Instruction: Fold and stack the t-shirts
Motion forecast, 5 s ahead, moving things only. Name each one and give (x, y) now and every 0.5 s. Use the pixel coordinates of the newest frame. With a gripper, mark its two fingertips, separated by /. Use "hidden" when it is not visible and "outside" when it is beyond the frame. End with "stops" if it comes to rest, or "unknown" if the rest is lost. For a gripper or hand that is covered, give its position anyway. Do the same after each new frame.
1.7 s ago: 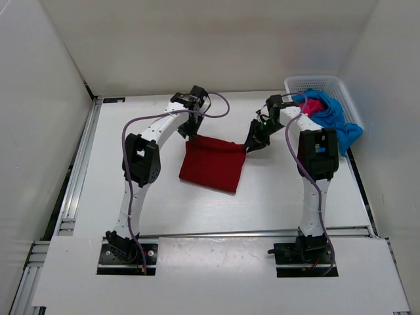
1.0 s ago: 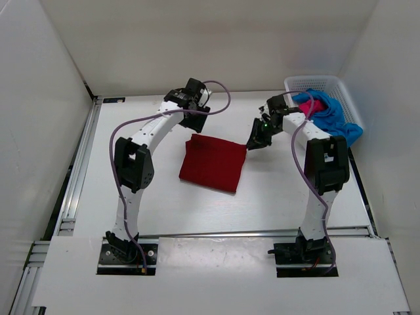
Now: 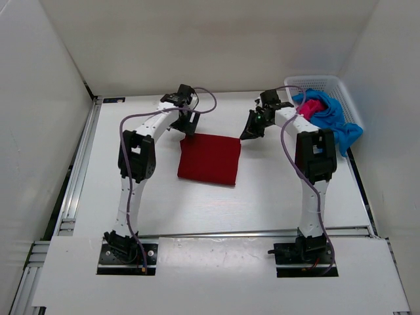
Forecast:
dark red t-shirt: (209, 159) (209, 159) (207, 159) (174, 145) (141, 128) (117, 115) stops
pink t-shirt: (310, 114) (310, 114) (310, 114) (310, 114) (310, 114) (310, 114) (310, 114) (310, 114) (310, 114) (312, 108) (314, 102)
robot's left gripper: (170, 130)/(188, 136) (174, 145)/(190, 147) (185, 158)/(185, 158) (151, 141)/(152, 141) (107, 121)/(108, 121) (95, 115)/(96, 115) (75, 115)/(92, 109) (89, 105)/(109, 101) (96, 117)/(119, 113) (102, 140)/(124, 137) (103, 140)/(125, 137)
robot's right gripper: (241, 138)/(241, 139) (246, 151)/(247, 152) (247, 152)/(248, 152) (251, 151)/(252, 151) (254, 148)/(255, 149) (256, 149)/(257, 149) (256, 149)/(257, 149) (258, 132)/(269, 135) (316, 91)/(331, 101) (303, 112)/(303, 112) (331, 67)/(331, 67)

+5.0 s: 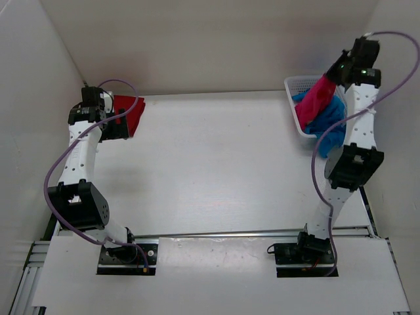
pink t-shirt: (314, 102) (309, 63) (208, 145) (203, 153) (202, 159) (200, 164) (204, 165) (207, 165) (207, 165) (206, 164) (196, 159)
robot's left gripper: (103, 140)/(125, 137) (105, 140)/(127, 137) (105, 138)/(127, 135) (140, 174)/(160, 181) (138, 174)/(157, 179) (163, 167)/(163, 167) (137, 112)/(139, 112) (131, 148)/(146, 152) (148, 167)/(164, 170) (162, 175)/(162, 175) (147, 168)/(147, 168)
robot's right gripper: (327, 75)/(327, 75) outside (235, 83)/(242, 88) (237, 139)/(250, 143) (206, 153)/(220, 154) (219, 154)/(219, 154) (250, 185)/(257, 186) (257, 192)/(269, 196) (242, 166)/(254, 168) (233, 167)/(246, 167) (234, 173)/(234, 173)

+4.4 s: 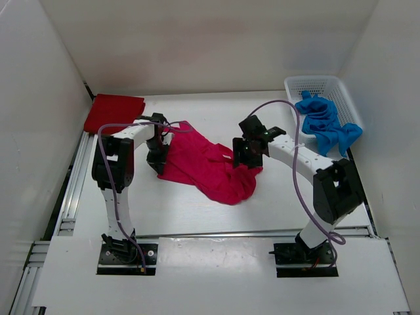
pink t-shirt: (207, 165) (197, 159) (189, 158) (190, 174) (190, 174) (190, 174) (192, 169) (201, 145) (206, 149) (204, 172) (204, 173)
robot's left gripper: (162, 174)/(162, 174) (151, 170)/(151, 170) (125, 168)/(125, 168) (125, 201)/(125, 201) (126, 200)/(126, 200) (126, 199)/(126, 199) (127, 162)/(127, 162) (120, 94)/(120, 94) (131, 197)/(131, 197) (130, 199)/(130, 199) (128, 198)/(128, 198)
robot's right gripper: (234, 167)/(247, 168) (234, 173)/(234, 173) (264, 174)/(264, 174) (267, 215)/(277, 221) (257, 190)/(268, 201) (256, 194)/(261, 200) (262, 162)/(262, 162) (287, 106)/(287, 106) (270, 212)/(273, 214) (264, 202)/(276, 208) (260, 203)/(274, 209)

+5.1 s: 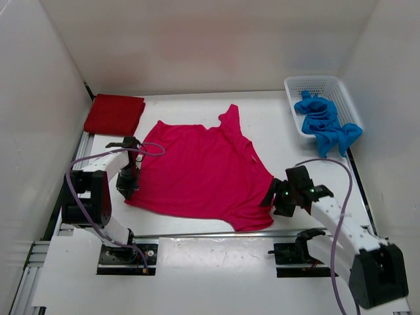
pink t-shirt: (204, 173) (204, 173) (204, 173) (204, 174) (204, 173) (204, 172) (204, 108) (208, 136) (208, 168) (204, 179) (203, 181)
robot's left gripper: (128, 198)/(128, 198) (128, 199)/(128, 199) (128, 200)/(128, 200) (129, 200)/(129, 200) (129, 200)/(129, 200) (130, 199)/(130, 199) (125, 78)/(125, 78) (134, 133)/(134, 133) (129, 204)/(129, 204) (123, 206)/(123, 206) (120, 213)/(123, 214)
robot's right gripper: (260, 205)/(273, 212) (258, 212)/(266, 217) (259, 220)/(267, 226) (263, 230)/(276, 238) (260, 229)/(269, 235) (259, 220)/(259, 220) (278, 74)/(278, 74) (270, 158)/(270, 158) (262, 223)/(262, 223) (263, 225)/(263, 225) (262, 232)/(270, 236)

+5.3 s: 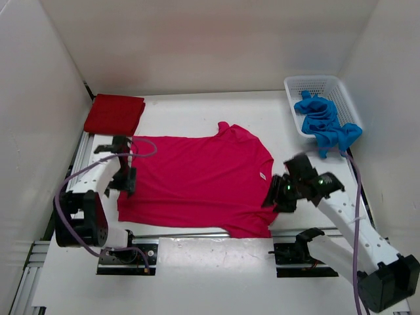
robot's left gripper: (109, 195)/(127, 196) (124, 134)/(138, 134) (126, 139)/(140, 139) (143, 109)/(160, 110) (216, 115)/(230, 121) (215, 126)/(227, 131) (222, 125)/(227, 127) (218, 127)/(229, 132) (224, 131)/(224, 131) (224, 130)/(224, 130) (209, 117)/(224, 123)
robot's right gripper: (261, 205)/(272, 210) (255, 142)/(259, 143) (257, 149)/(261, 151) (249, 127)/(256, 130) (240, 121)/(248, 126) (239, 126)/(245, 129) (239, 129)/(243, 131) (238, 131)/(240, 133) (244, 133)/(244, 133) (259, 123)/(259, 123) (257, 122)/(263, 127)

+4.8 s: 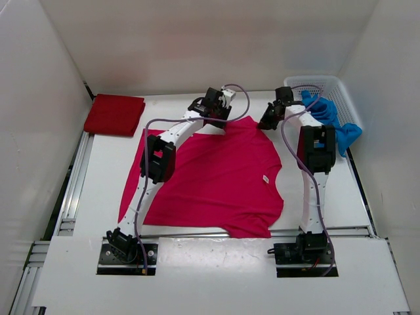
pink t-shirt: (205, 179) (206, 178) (206, 178) (208, 168) (209, 163) stops
robot's left gripper: (220, 123)/(226, 126) (186, 116)/(202, 121) (145, 135)/(160, 138) (139, 124)/(154, 125) (138, 118)/(155, 120) (103, 131)/(126, 129) (107, 198)/(127, 196) (119, 200)/(134, 197) (130, 198)/(130, 198) (130, 198)/(130, 198) (128, 180)/(128, 180)
robot's right gripper: (258, 127)/(258, 128) (263, 121)/(270, 125) (258, 154)/(263, 156) (258, 128)/(263, 131) (250, 111)/(259, 117) (247, 131)/(263, 134) (251, 205)/(267, 209) (253, 225)/(270, 229) (253, 231)/(266, 235) (258, 232)/(258, 232) (259, 191)/(259, 191)

